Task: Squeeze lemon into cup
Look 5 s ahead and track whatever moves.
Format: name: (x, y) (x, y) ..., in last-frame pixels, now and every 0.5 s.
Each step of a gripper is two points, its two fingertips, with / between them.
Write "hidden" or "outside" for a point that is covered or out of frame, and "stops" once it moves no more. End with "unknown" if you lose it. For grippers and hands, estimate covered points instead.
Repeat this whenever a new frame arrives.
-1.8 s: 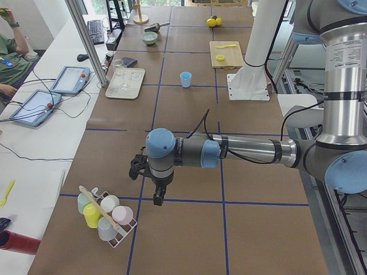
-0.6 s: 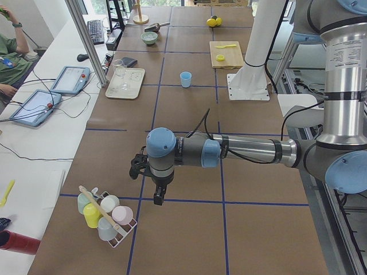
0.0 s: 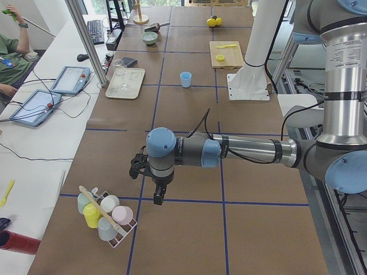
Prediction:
robot's right gripper: (191, 3)/outside (191, 2)/outside (190, 4)/(186, 0) (194, 18)/(191, 14) (204, 35)/(202, 30) (216, 46)/(215, 41) (221, 55)/(220, 49) (221, 59)/(220, 53) stops

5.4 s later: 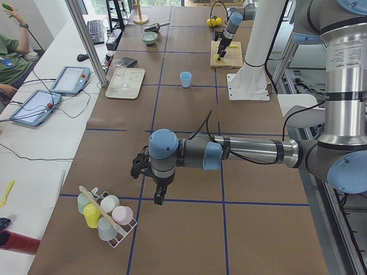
yellow lemon slice: (218, 57) (215, 57) (213, 56) (208, 57) (198, 61) (188, 65) hidden hidden hidden hidden hidden
robot's right gripper: (218, 59)/(217, 55) (216, 57)/(216, 52) (214, 55)/(214, 53) (207, 56)/(207, 54) (195, 58)/(196, 56) (185, 65)/(186, 62) (184, 67)/(185, 64) (183, 68)/(184, 66) (183, 70)/(185, 62) (180, 67)/(181, 58) (167, 50)/(166, 41)

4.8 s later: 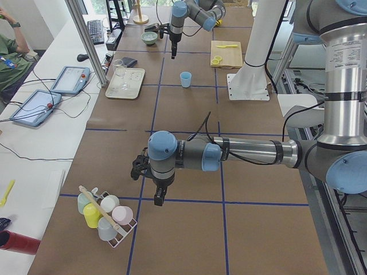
steel muddler with black tip: hidden hidden hidden hidden hidden (170, 142) (170, 142) (170, 141) (170, 140) (169, 138) (162, 125)
robot's left gripper: (161, 201)/(167, 181) (156, 194)/(164, 175) (155, 193)/(164, 174) (144, 183)/(155, 166) (132, 157)/(146, 143) (146, 144)/(158, 132) (154, 148)/(162, 134) (156, 144)/(159, 134) (159, 145)/(162, 138) (162, 143)/(163, 139) (158, 134)/(160, 131)
robot's right gripper: (171, 57)/(171, 48) (161, 31)/(160, 24) (168, 14)/(166, 7) (180, 2)/outside outside outside outside stops

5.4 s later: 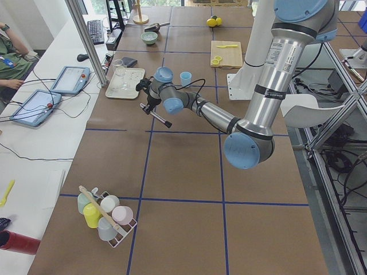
steel muddler with black tip: (156, 116) (162, 94) (168, 72) (173, 59) (177, 55) (181, 56) (183, 61) (183, 64) (183, 67) (180, 66) (174, 62)
robot's left gripper: (148, 115)/(151, 112) (143, 86)/(147, 84) (159, 63)/(163, 61) (172, 49)/(177, 48) (175, 47)/(179, 46) (177, 49)/(181, 48) (179, 55)/(183, 53) (178, 58)/(182, 56) (179, 63)/(182, 61) (178, 59)/(182, 57) (173, 50)/(177, 49)

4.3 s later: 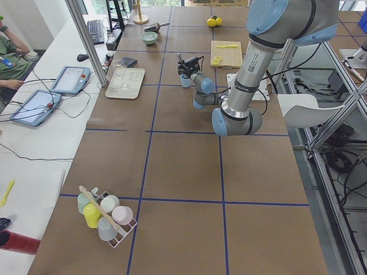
steel muddler with black tip: (183, 68) (177, 64) (171, 60) (162, 62) (155, 74) (155, 95) (159, 119) (161, 132) (163, 135) (165, 138) (167, 142)
robot's left gripper: (179, 62)/(182, 61) (175, 53)/(179, 51) (169, 51)/(173, 49) (155, 54)/(158, 52) (147, 71)/(150, 69) (146, 93)/(149, 91) (151, 120)/(153, 117) (152, 134)/(153, 131) (155, 140)/(156, 137) (158, 142)/(159, 140) (159, 143)/(160, 141)

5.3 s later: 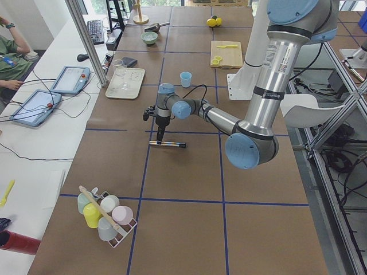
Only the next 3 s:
robot's left gripper: (159, 144)/(161, 139) (158, 132)/(163, 122) (135, 137)/(145, 126) (132, 178)/(146, 163) (168, 208)/(176, 187) (167, 210)/(175, 189) (162, 210)/(169, 189)

